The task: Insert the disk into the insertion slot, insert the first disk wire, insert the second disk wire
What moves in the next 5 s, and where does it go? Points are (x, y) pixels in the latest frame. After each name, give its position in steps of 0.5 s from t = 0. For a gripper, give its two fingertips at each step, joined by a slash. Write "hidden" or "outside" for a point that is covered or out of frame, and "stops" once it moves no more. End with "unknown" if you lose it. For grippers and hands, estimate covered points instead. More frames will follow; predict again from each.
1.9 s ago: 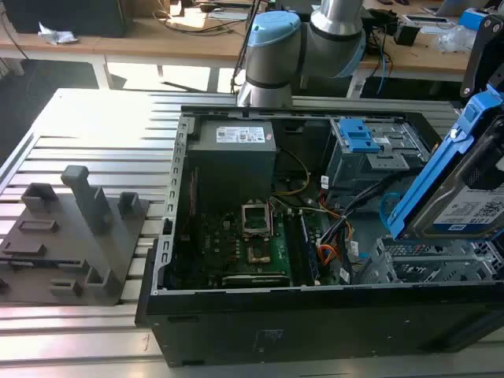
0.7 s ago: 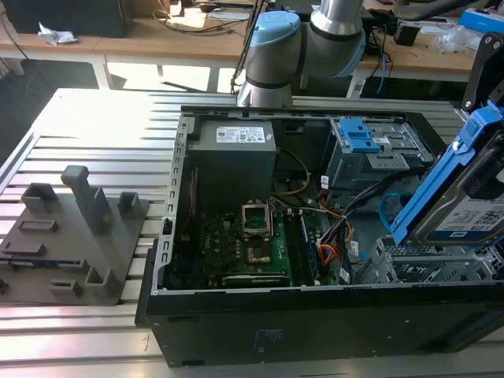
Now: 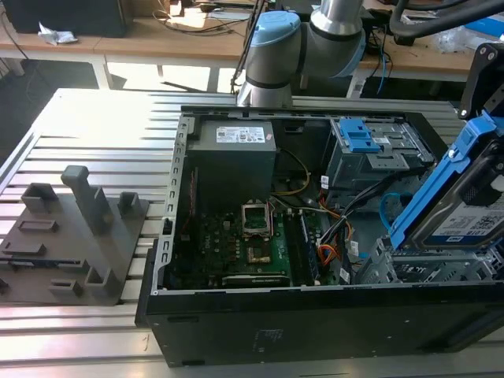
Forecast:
hard disk in blue caddy: (476, 191) (478, 188) (478, 187) (477, 189) (475, 192) (472, 194) (470, 197) (467, 200) stops
gripper: (456, 179)/(472, 202) (460, 176)/(475, 198) (457, 174)/(472, 195) (456, 176)/(470, 197) (454, 178)/(469, 199) (453, 179)/(467, 201) (451, 183)/(465, 204) (448, 187)/(461, 208) (448, 190)/(461, 211) (447, 188)/(460, 208) (445, 187)/(458, 207)

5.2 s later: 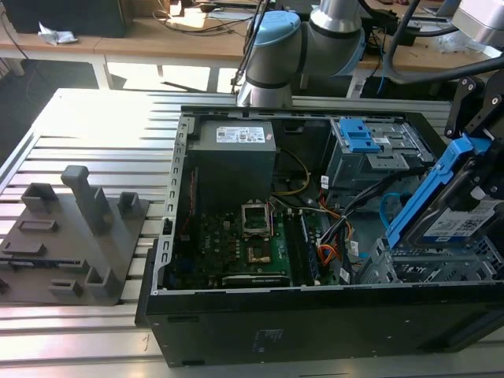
hard disk in blue caddy: (465, 202) (458, 211) (453, 217) (448, 222) (443, 227) (438, 232) (436, 235) (436, 235) (430, 244) (423, 254) (417, 262)
gripper: (444, 187)/(457, 207) (439, 195)/(451, 215) (434, 201)/(445, 221) (429, 208)/(440, 227) (425, 213)/(436, 232) (422, 218)/(432, 237) (419, 222)/(429, 241) (420, 222)/(429, 241) (419, 219)/(431, 243) (419, 219)/(431, 244) (421, 226)/(428, 238)

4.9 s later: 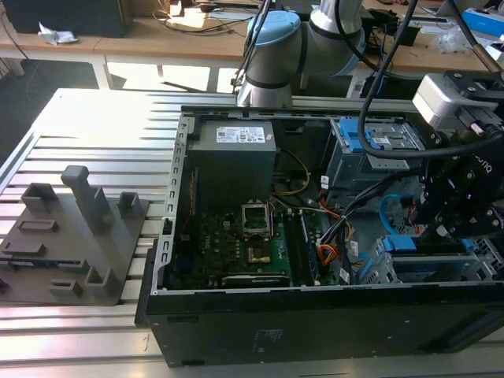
gripper: (420, 224)/(429, 240) (425, 232)/(425, 232) (425, 232)/(425, 233) (425, 232)/(425, 233) (432, 231)/(432, 231) (432, 235)/(432, 235) (428, 239)/(429, 239) (425, 243)/(425, 244) stops

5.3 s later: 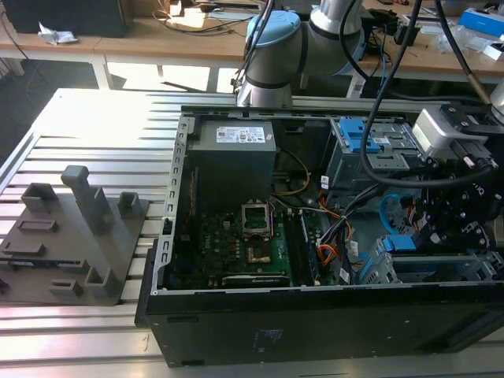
gripper: (424, 245)/(424, 245) (426, 242)/(426, 243) (428, 240)/(428, 240) (433, 234)/(433, 234) (436, 229)/(436, 230) (439, 225)/(440, 225) (442, 222)/(442, 222) (447, 215)/(447, 216) (447, 215)/(447, 215) (443, 207)/(452, 223) (435, 195)/(449, 217)

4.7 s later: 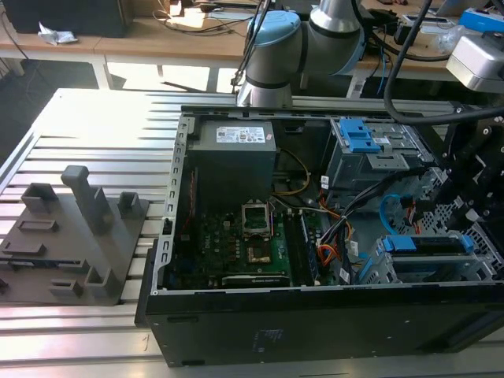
gripper: (440, 203)/(455, 226) (430, 186)/(443, 207) (426, 174)/(438, 193) (427, 173)/(439, 191) (424, 178)/(436, 196) (421, 184)/(433, 202) (421, 193)/(432, 211) (420, 197)/(432, 215) (420, 198)/(432, 216) (423, 203)/(428, 212) (424, 205)/(427, 209)

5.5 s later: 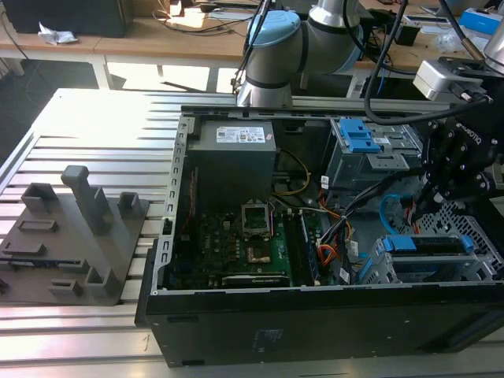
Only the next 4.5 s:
multicoloured power wire with black connector: (418, 210) (421, 211) (425, 213) (430, 220) (432, 224) (433, 226) (434, 228) stops
gripper: (424, 205)/(427, 209) (428, 205)/(431, 209) (433, 208)/(436, 212) (440, 220)/(443, 225) (441, 224)/(444, 229) (441, 226)/(445, 231) (445, 232)/(448, 237) stops

